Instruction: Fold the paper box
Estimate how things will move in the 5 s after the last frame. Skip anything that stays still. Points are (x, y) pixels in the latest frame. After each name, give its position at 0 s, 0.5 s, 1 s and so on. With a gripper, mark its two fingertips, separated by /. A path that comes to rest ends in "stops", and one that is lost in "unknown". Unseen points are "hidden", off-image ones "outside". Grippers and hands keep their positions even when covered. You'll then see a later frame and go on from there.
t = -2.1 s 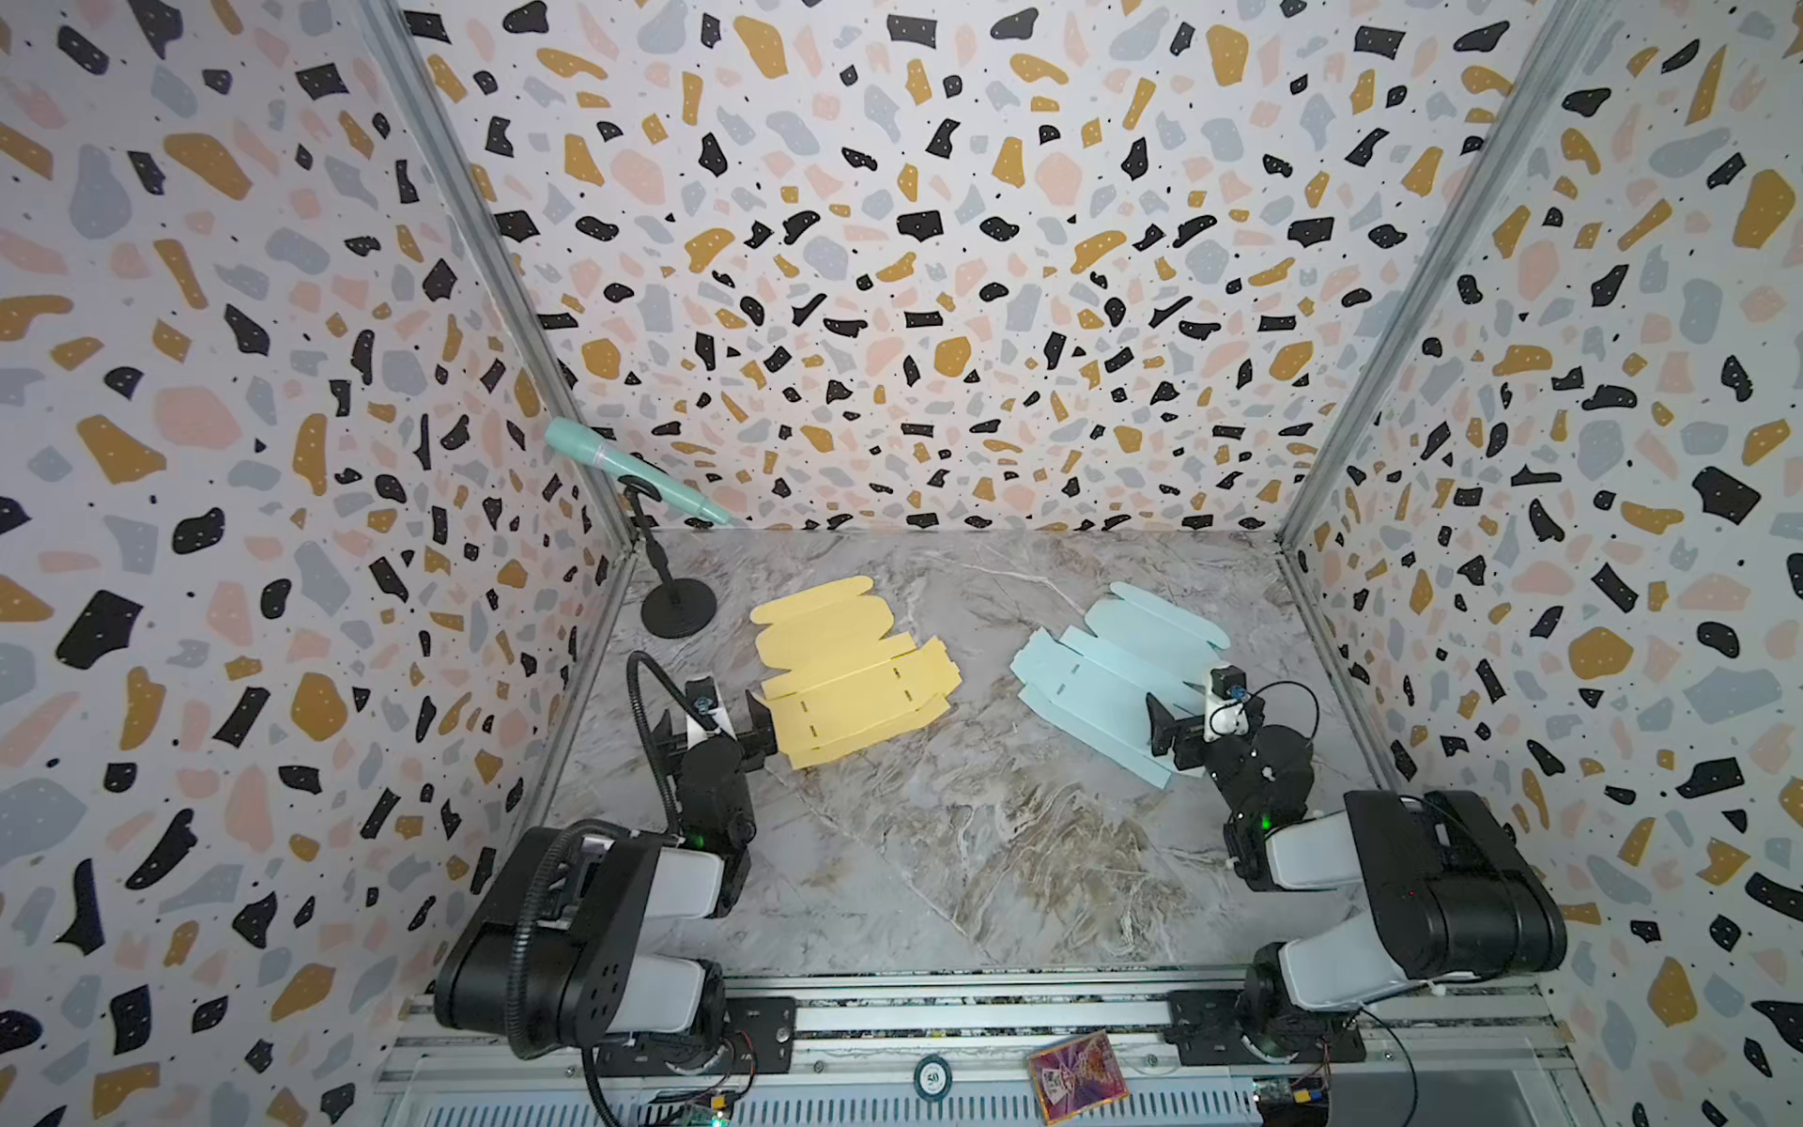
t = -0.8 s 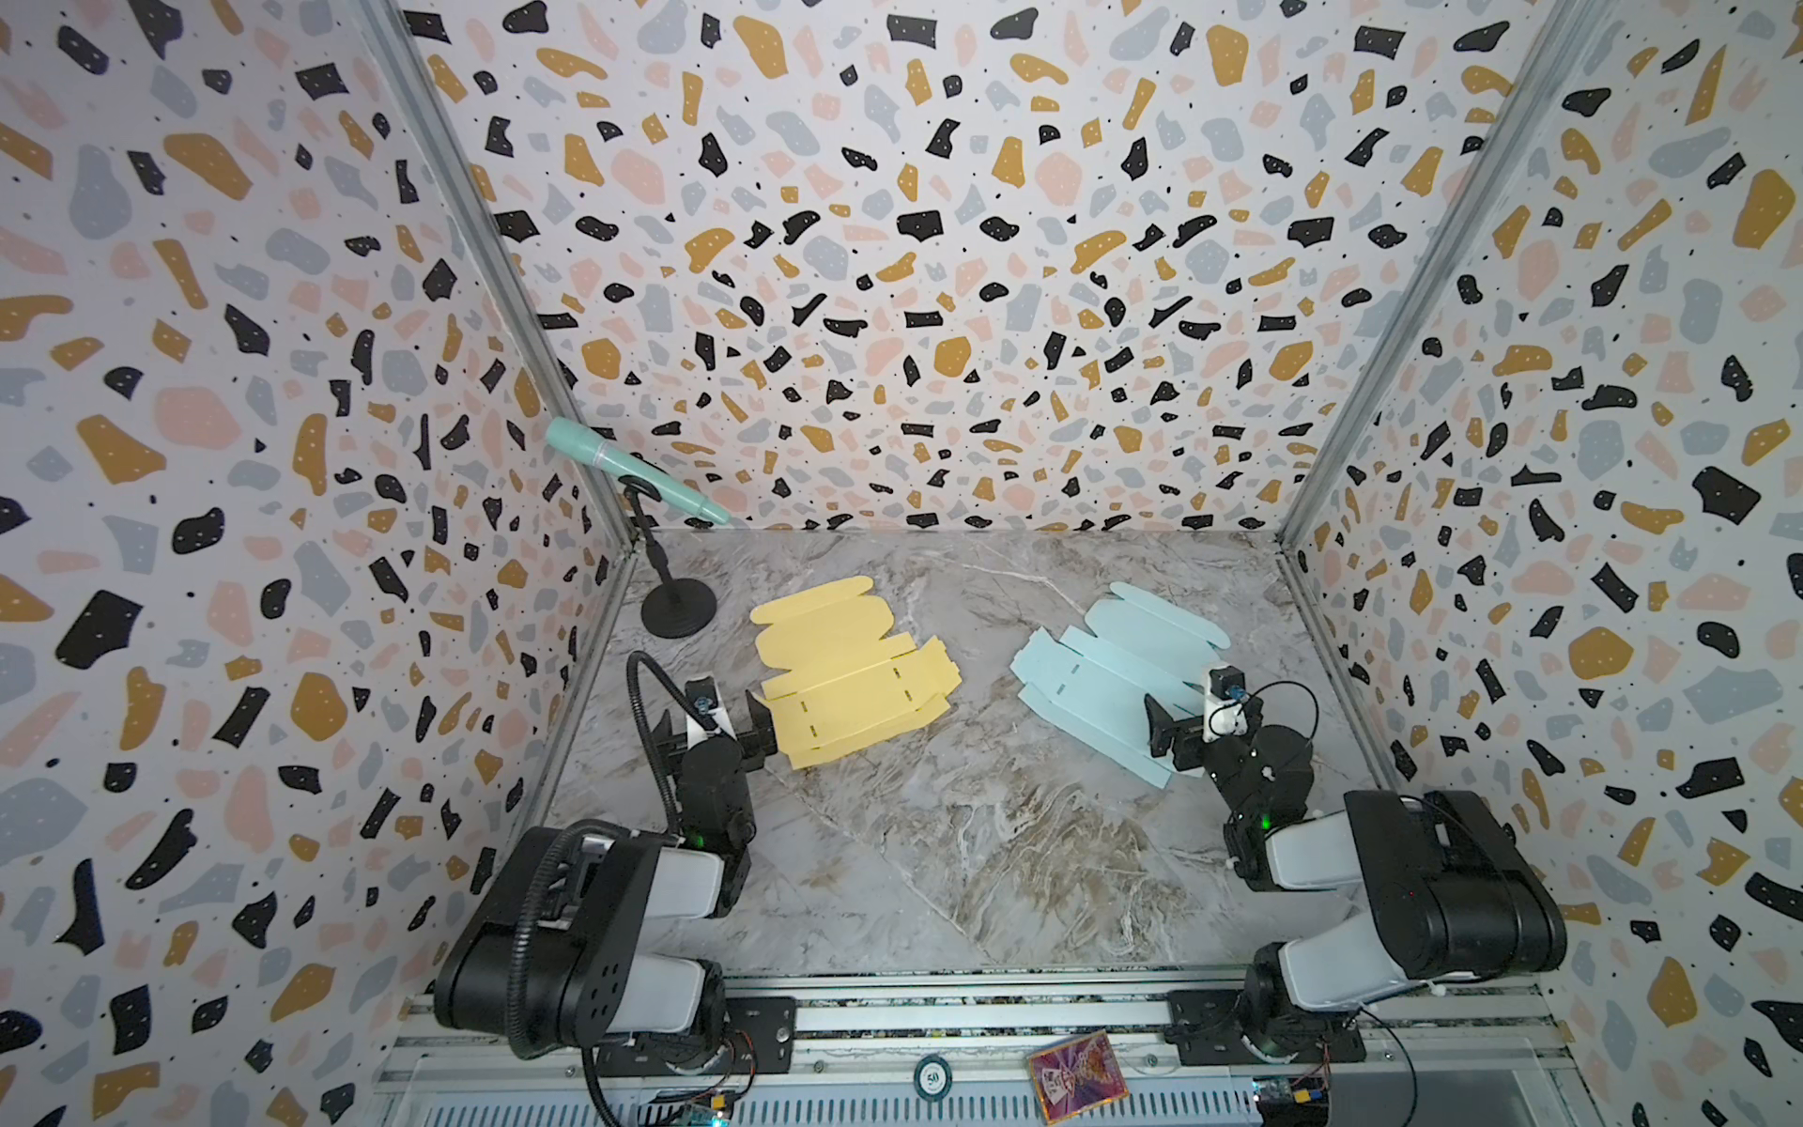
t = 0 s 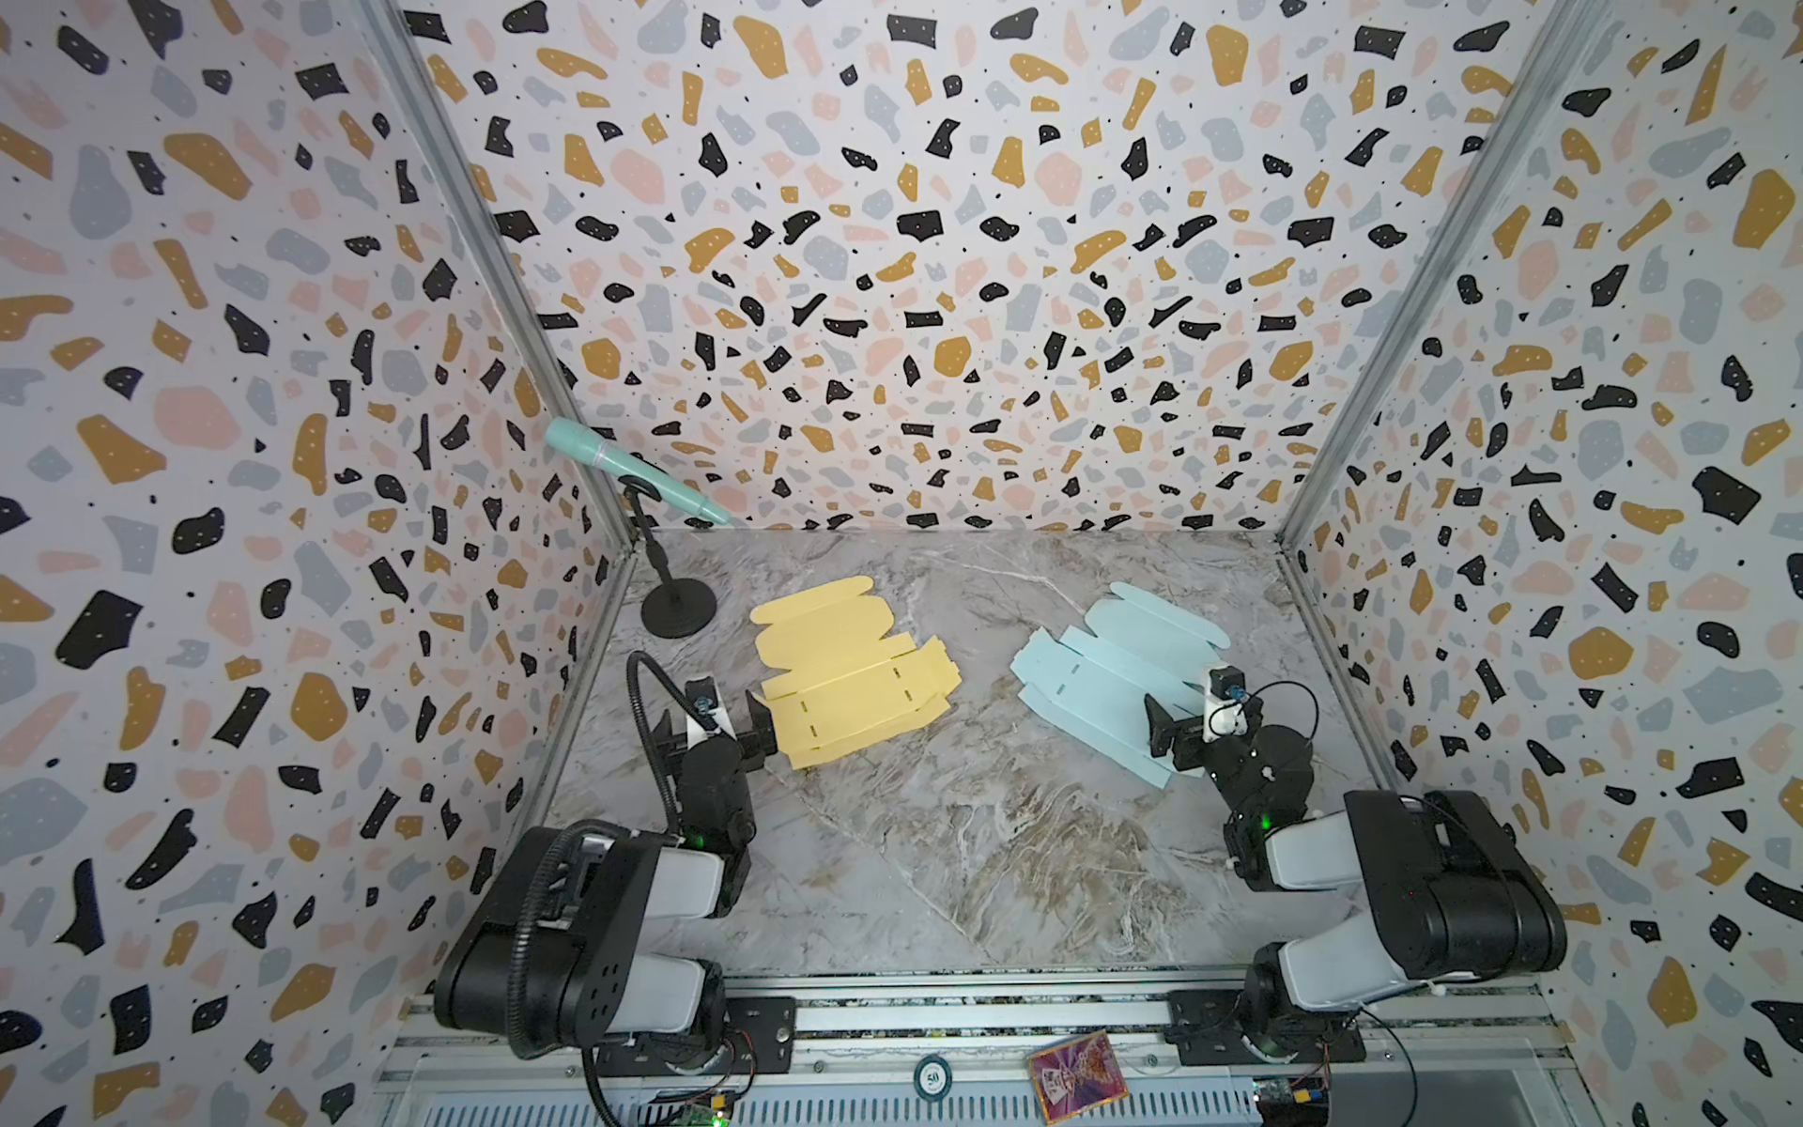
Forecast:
light blue paper box blank: (1121, 676) (1121, 676) (1121, 676) (1121, 676) (1121, 676) (1121, 676) (1121, 676) (1124, 676) (1143, 669) (1162, 661) (1169, 659)
left gripper: (665, 710)/(752, 696) (665, 710)/(752, 696) (665, 710)/(752, 696) (663, 703)/(751, 688) (696, 677)/(779, 669) (786, 648)/(848, 661) (870, 665)/(890, 699) (887, 676)/(895, 716) (885, 678)/(891, 719) (884, 686)/(889, 729) (905, 708)/(906, 751)
right gripper: (1149, 696)/(1211, 693) (1149, 696)/(1211, 693) (1151, 696)/(1213, 693) (1155, 690)/(1218, 686) (1133, 672)/(1193, 666) (1066, 667)/(1105, 655) (975, 735)/(969, 704) (968, 749)/(962, 716) (1011, 739)/(1005, 705) (1046, 732)/(1037, 697) (1051, 733)/(1039, 696)

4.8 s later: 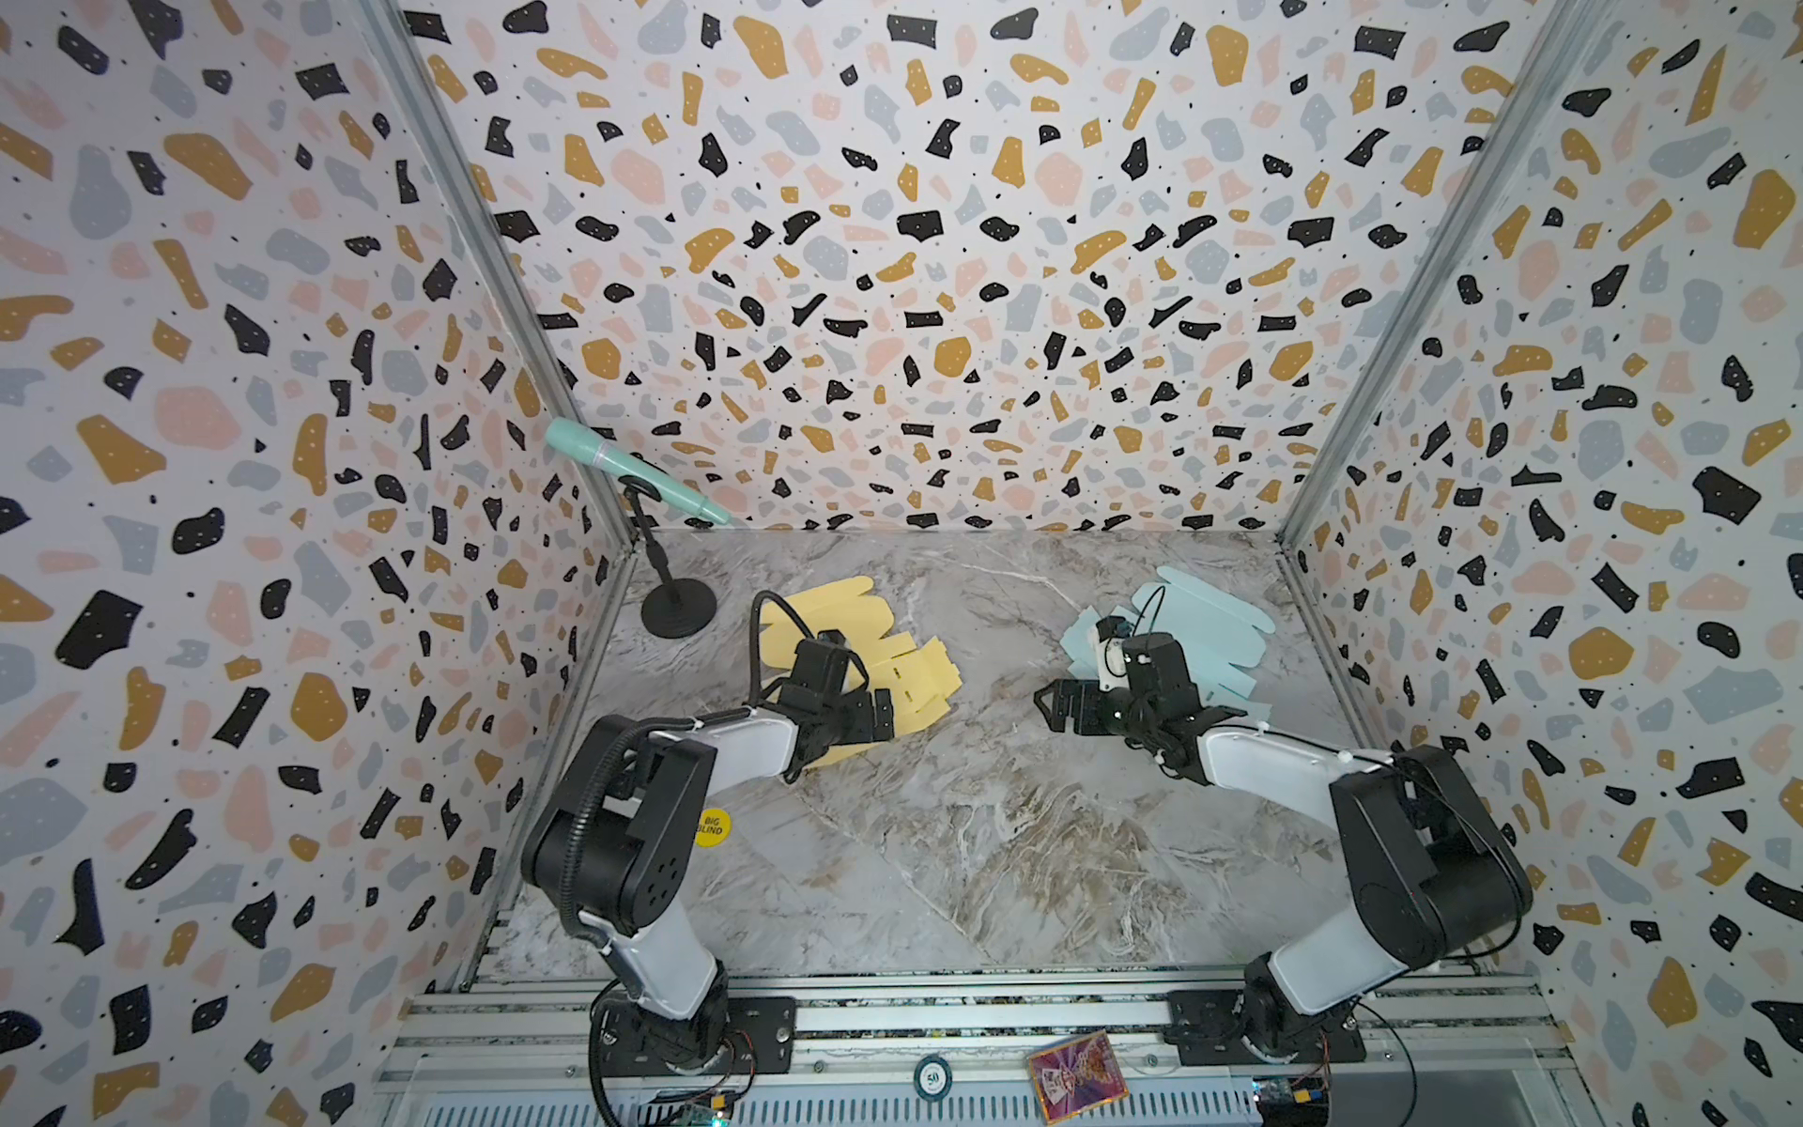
yellow paper box blank: (851, 673) (851, 696) (876, 735) (882, 738) (882, 738) (894, 746) (901, 751) (904, 752) (904, 752) (904, 752) (931, 762)
left gripper: (887, 693)/(890, 735) (933, 730)/(930, 775) (983, 747)/(975, 795) (913, 704)/(916, 752) (927, 744)/(924, 792) (971, 776)/(962, 824) (962, 771)/(954, 819) (918, 741)/(916, 789) (913, 766)/(907, 811) (913, 769)/(907, 811) (913, 743)/(905, 788)
right gripper: (1048, 727)/(1037, 690) (1056, 741)/(1042, 704) (1062, 747)/(1048, 710) (1025, 766)/(1014, 733) (1009, 766)/(995, 733) (1021, 766)/(1007, 735) (1019, 772)/(1005, 742) (1009, 780)/(995, 752) (1003, 780)/(989, 755) (1006, 778)/(992, 758) (1030, 765)/(1020, 748)

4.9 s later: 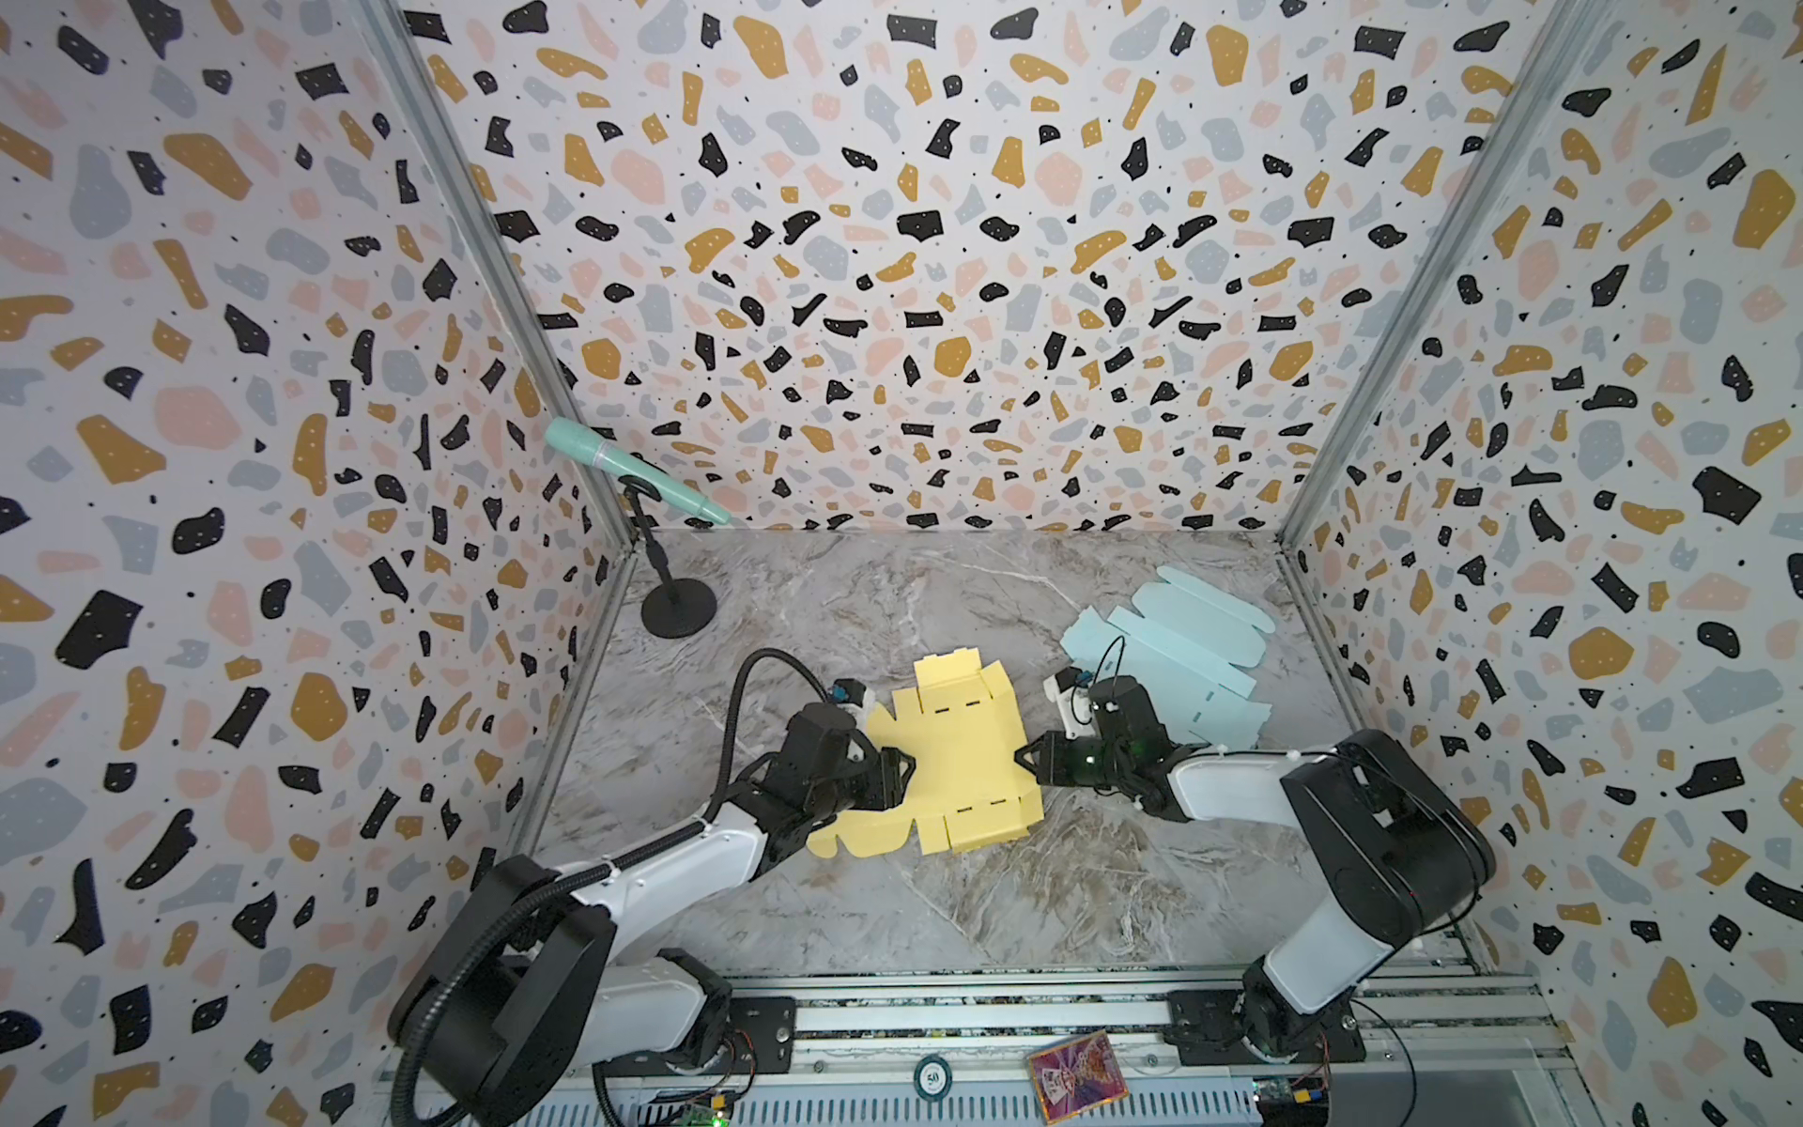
yellow paper box blank: (927, 761) (949, 769) (955, 800) (949, 806) (947, 806) (947, 803) (947, 798) (947, 793) (947, 794) (945, 808) (945, 819)
left gripper: (910, 755)/(901, 800) (927, 696)/(921, 741) (958, 659)/(955, 690) (961, 658)/(958, 692) (973, 679)/(966, 713) (931, 703)/(925, 735) (885, 721)/(882, 752) (885, 726)/(882, 757) (891, 734)/(889, 769) (904, 747)/(900, 781) (905, 744)/(899, 778)

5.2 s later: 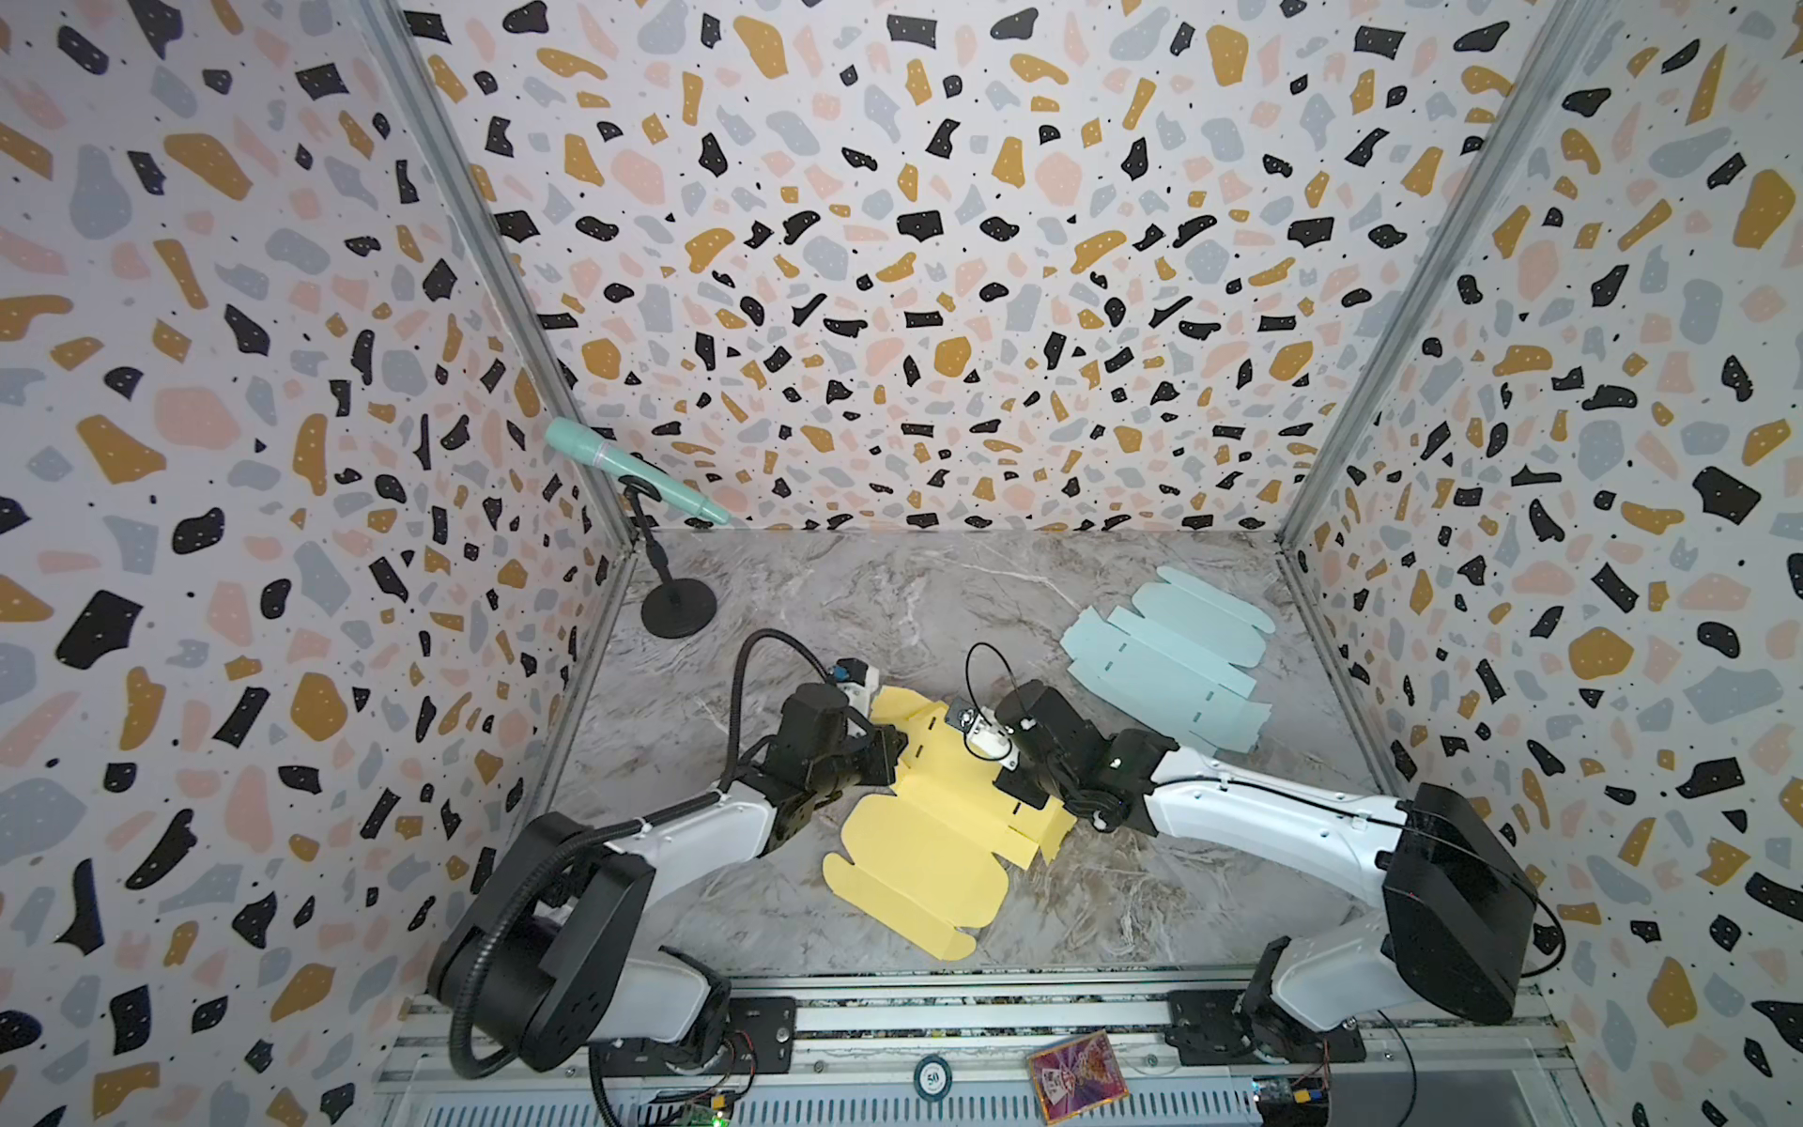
yellow paper box blank: (947, 823) (958, 831) (964, 840) stops
left gripper: (901, 738)/(896, 772) (856, 676)/(851, 710) (862, 687)/(859, 716) (880, 702)/(874, 734) (896, 728)/(885, 763) (903, 760)/(887, 796) (910, 776)/(889, 815) (916, 787)/(892, 831) stops
right gripper: (1003, 789)/(995, 775) (1000, 797)/(995, 783) (997, 817)/(992, 803) (997, 806)/(1008, 774) (997, 783)/(1032, 747) (995, 755)/(1043, 754) (995, 755)/(1046, 765) (995, 761)/(1048, 778) stops

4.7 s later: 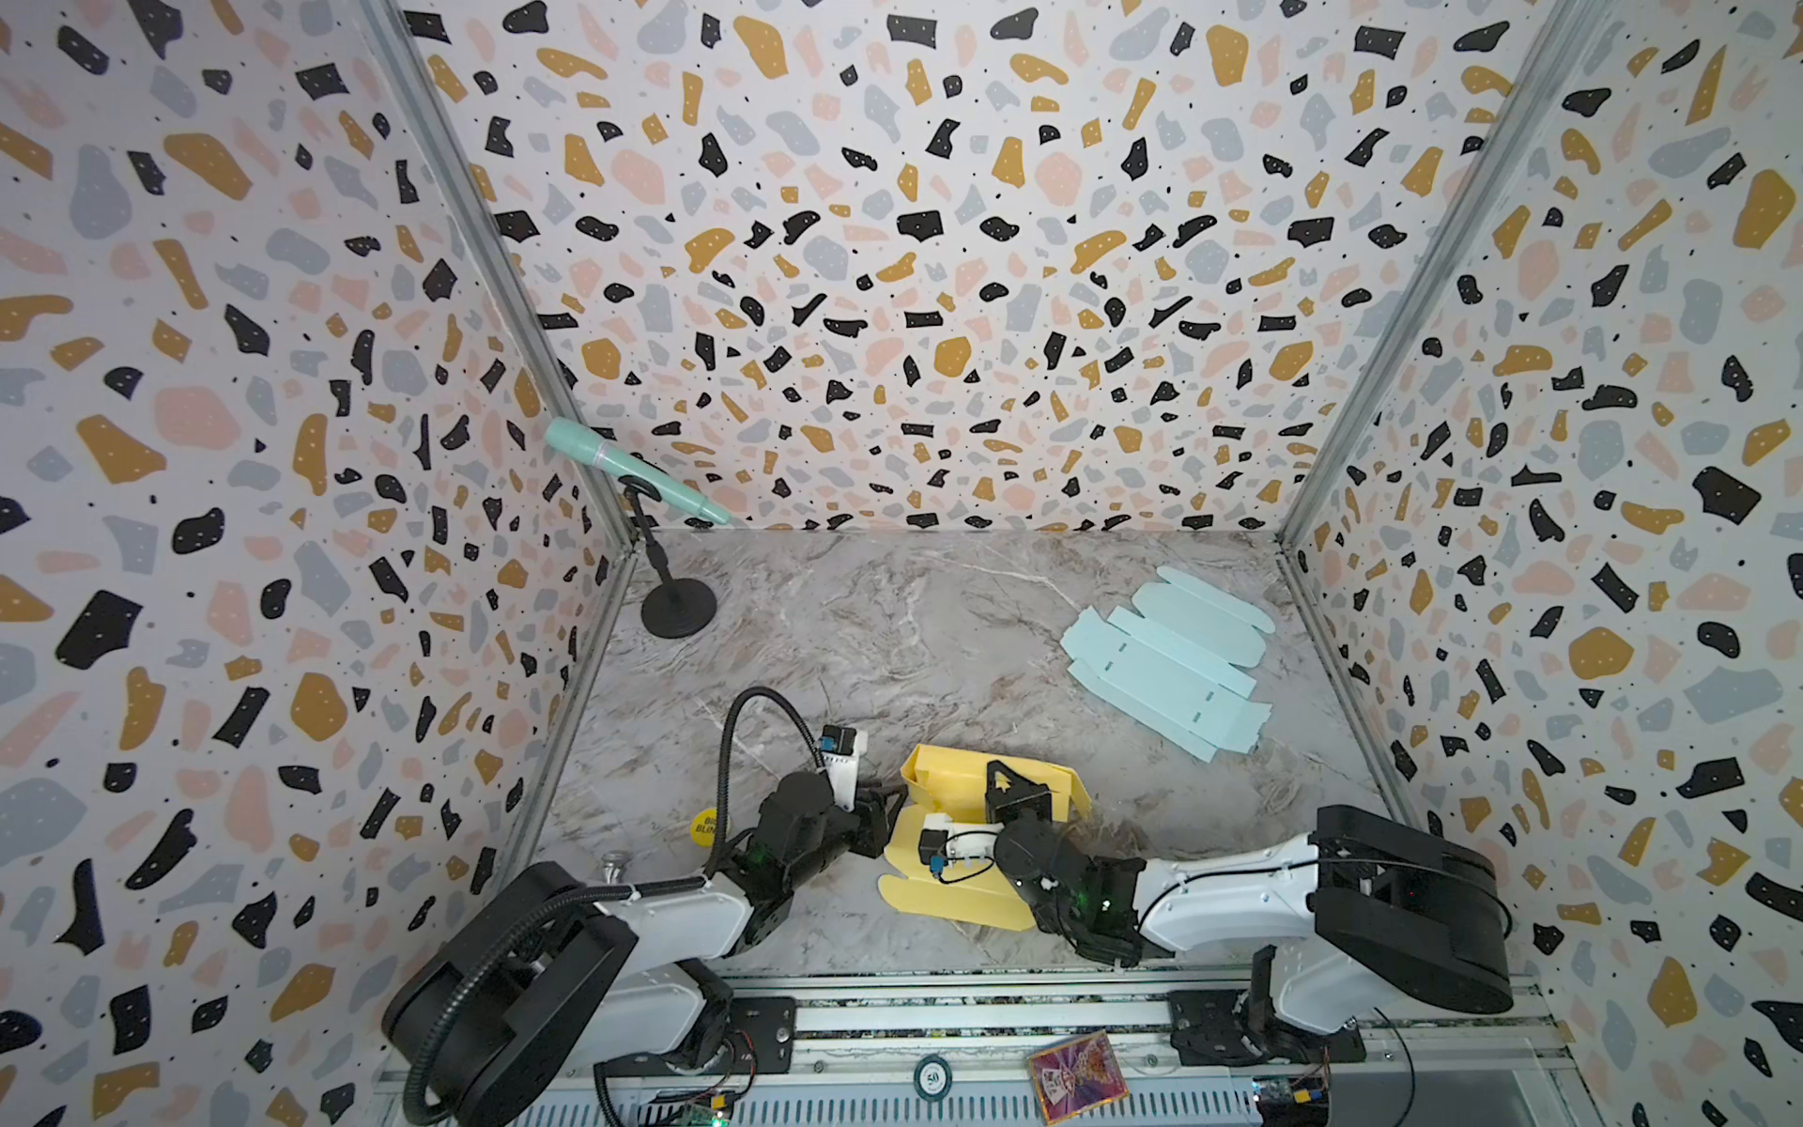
yellow paper box blank: (980, 840) (974, 844) (971, 846) (969, 848) (967, 850) (957, 858) (953, 861) (956, 862) (964, 862) (956, 864) (948, 866)
right gripper: (992, 764)/(1045, 789) (990, 766)/(1039, 791) (986, 769)/(1035, 794) (983, 772)/(1034, 797) (981, 774)/(1034, 802) (967, 786)/(1025, 812) (950, 789)/(998, 790) (951, 782)/(973, 769) (964, 769)/(952, 755) (962, 781)/(951, 768) (961, 793)/(950, 781)

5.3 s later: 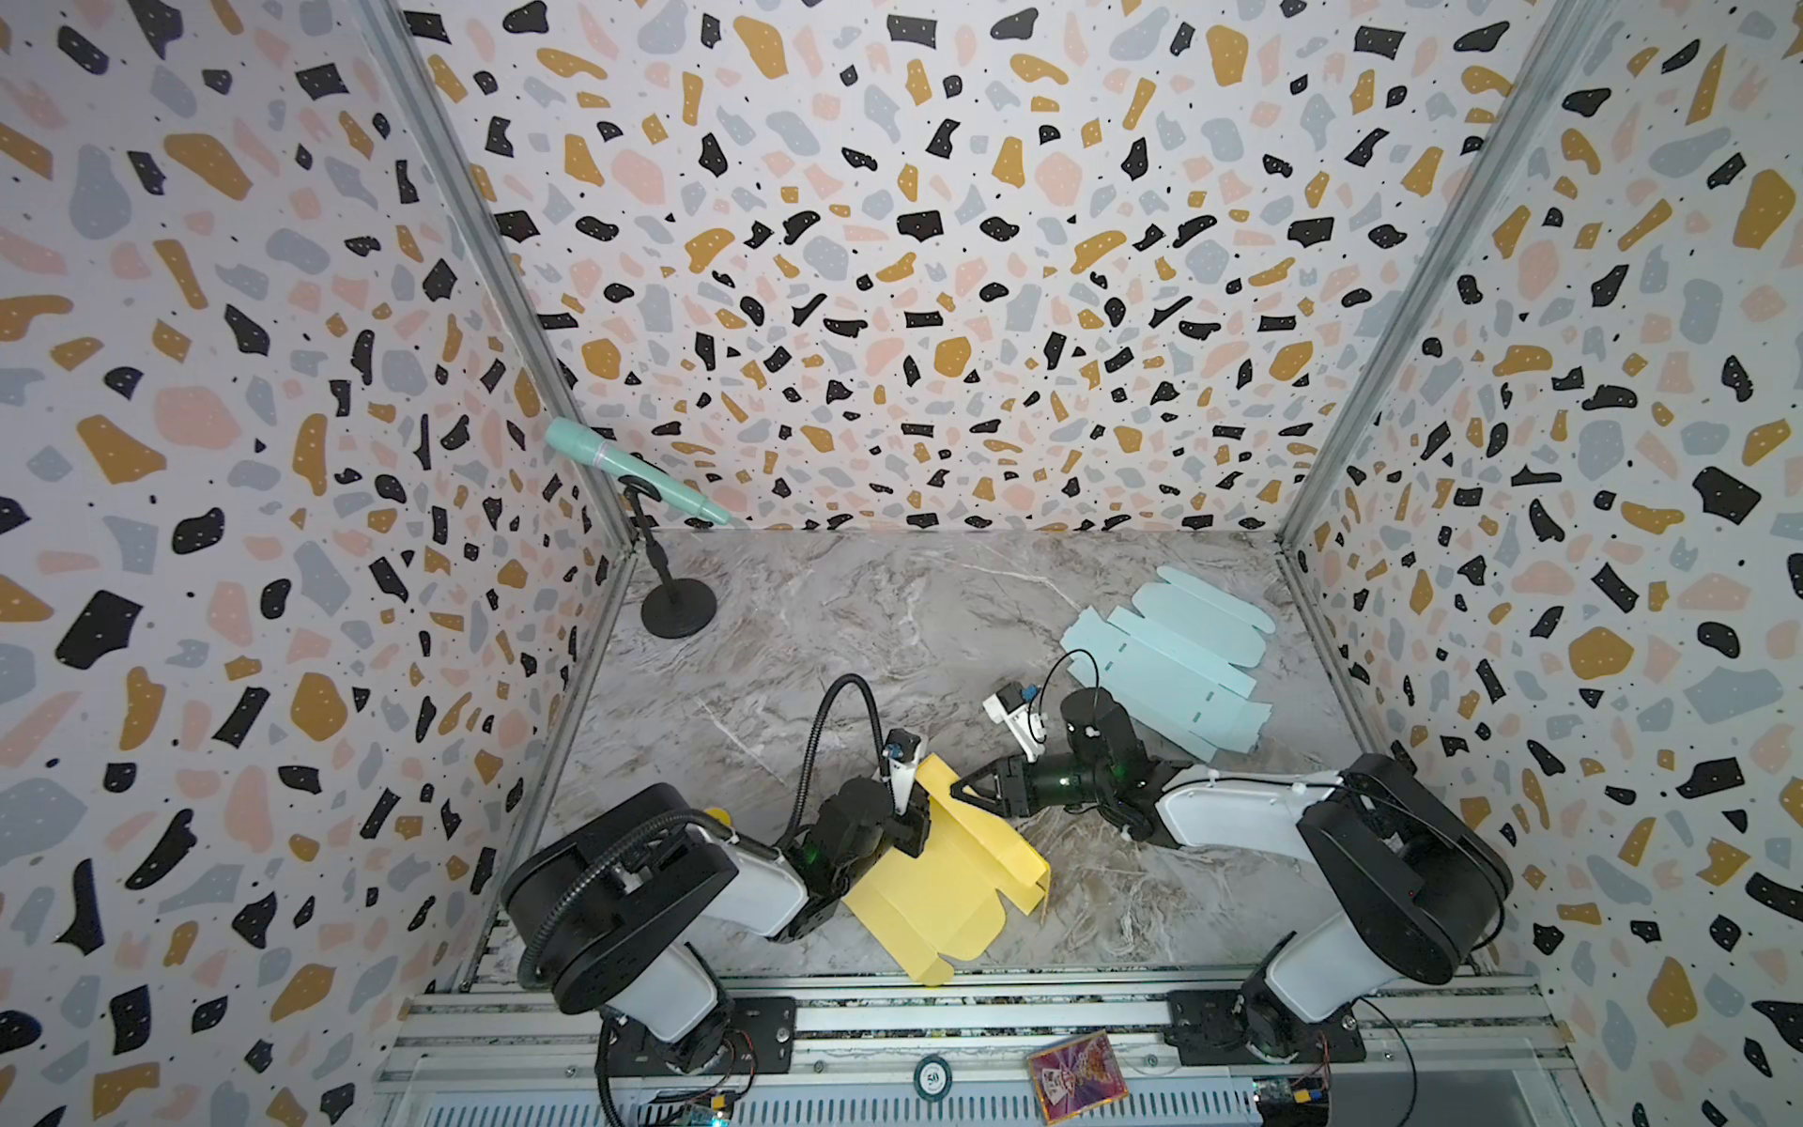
yellow paper box blank: (944, 868) (934, 865) (942, 868) (946, 868) (953, 869) (962, 870) (988, 868) stops
right gripper: (961, 800)/(949, 789) (961, 800)/(949, 789) (961, 800)/(953, 788) (965, 798)/(955, 786) (971, 798)/(961, 786) (976, 800)/(968, 786) (996, 766)/(985, 752) (1002, 757)/(991, 743) (1005, 756)/(994, 742) stops

